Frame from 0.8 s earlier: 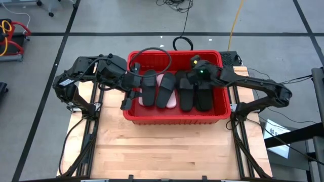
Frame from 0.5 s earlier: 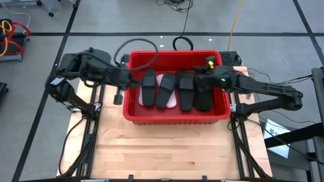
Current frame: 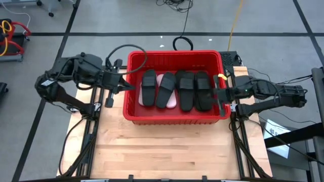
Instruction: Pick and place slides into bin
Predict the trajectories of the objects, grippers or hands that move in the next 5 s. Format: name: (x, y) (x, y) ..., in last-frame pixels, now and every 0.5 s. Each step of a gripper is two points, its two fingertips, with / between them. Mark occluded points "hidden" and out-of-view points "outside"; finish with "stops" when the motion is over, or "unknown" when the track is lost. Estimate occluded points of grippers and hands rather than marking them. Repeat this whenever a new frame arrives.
robot's left gripper: (135, 88)/(135, 88) (123, 89)/(123, 89) (116, 102)/(116, 103) (106, 107)/(106, 107) (98, 111)/(98, 111) (102, 124)/(102, 124) (108, 131)/(108, 131) (109, 135)/(109, 135) (113, 133)/(112, 134) stops
robot's right gripper: (199, 97)/(199, 97) (208, 111)/(208, 111) (218, 120)/(218, 120) (228, 129)/(228, 129) (233, 135)/(233, 135) (242, 142)/(242, 142) (240, 144)/(240, 144) stops

